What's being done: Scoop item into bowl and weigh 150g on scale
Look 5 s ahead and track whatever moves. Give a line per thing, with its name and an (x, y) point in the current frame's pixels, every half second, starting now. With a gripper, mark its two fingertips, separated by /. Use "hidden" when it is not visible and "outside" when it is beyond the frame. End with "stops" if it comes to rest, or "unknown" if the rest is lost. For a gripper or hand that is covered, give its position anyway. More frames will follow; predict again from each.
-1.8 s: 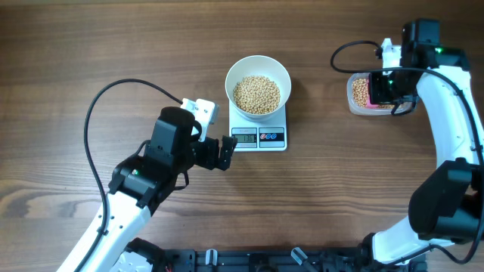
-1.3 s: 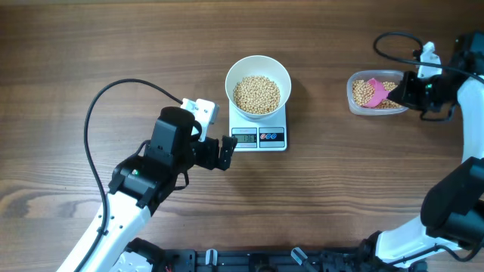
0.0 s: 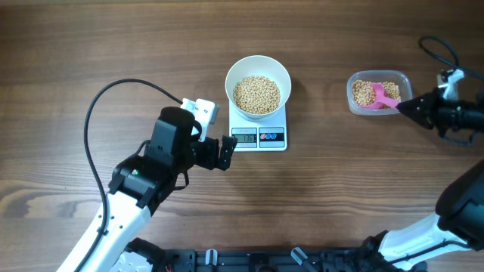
pink plastic scoop: (389, 99) (393, 91) (394, 92) (394, 97) (392, 98) (391, 90) (389, 82) (343, 78) (300, 75) (274, 71) (269, 70)
robot's right gripper: (400, 108)/(400, 108) (413, 103)/(413, 103) (412, 106)/(412, 106) (412, 107)/(412, 107) (409, 111)/(409, 111) (410, 110)/(410, 111) (411, 100)/(411, 100) (368, 91)/(368, 91) (325, 76)/(325, 76) (297, 72)/(297, 72) (290, 74)/(290, 74)

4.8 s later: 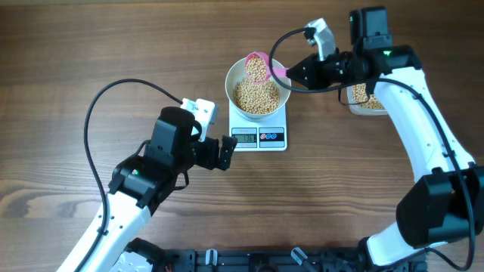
pink plastic scoop: (268, 70) (269, 71) (270, 75) (272, 78) (274, 81) (275, 83) (275, 80) (273, 75) (272, 71) (270, 69) (278, 62)
robot's right gripper: (289, 74)/(289, 73) (289, 75)/(289, 75) (285, 78)/(285, 78) (292, 82)/(292, 82) (293, 84)/(293, 84) (297, 84)/(297, 84) (296, 79)/(296, 79) (293, 77)/(293, 77) (293, 73)/(293, 73) (293, 73)/(293, 73) (297, 66)/(297, 66)

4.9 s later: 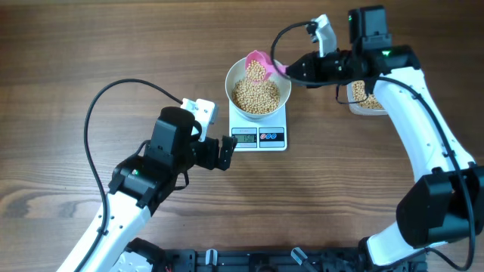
pink plastic scoop: (268, 68) (327, 45) (398, 62) (405, 94) (399, 94) (392, 94) (393, 99) stops
robot's right gripper: (290, 70)/(290, 70) (354, 52)/(354, 52) (431, 82)/(431, 82) (412, 102)/(413, 102) (392, 93)/(393, 93) (398, 93)/(410, 95) (406, 93)/(439, 106) (433, 64)/(473, 77) (449, 40)/outside (444, 47)/outside (444, 47)/outside

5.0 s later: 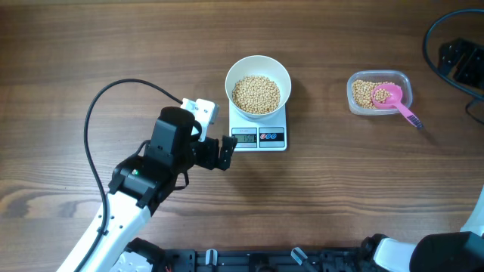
robot's right gripper: (444, 47)/outside (444, 47)/outside (437, 51)/outside (378, 69)/(431, 56) (349, 126)/(393, 117) (343, 138)/(386, 131) (343, 141)/(385, 136) stops

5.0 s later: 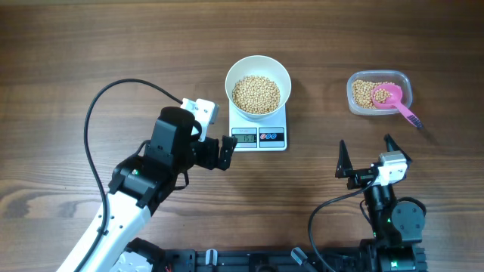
robot's left gripper: (200, 129)/(235, 141) (200, 129)/(235, 141) (200, 129)/(235, 141) (194, 130)/(230, 143) (127, 123)/(170, 122) (123, 141)/(165, 142) (122, 139)/(165, 142) (121, 134)/(166, 138) (120, 135)/(163, 136) (126, 145)/(165, 143) (127, 144)/(168, 145)

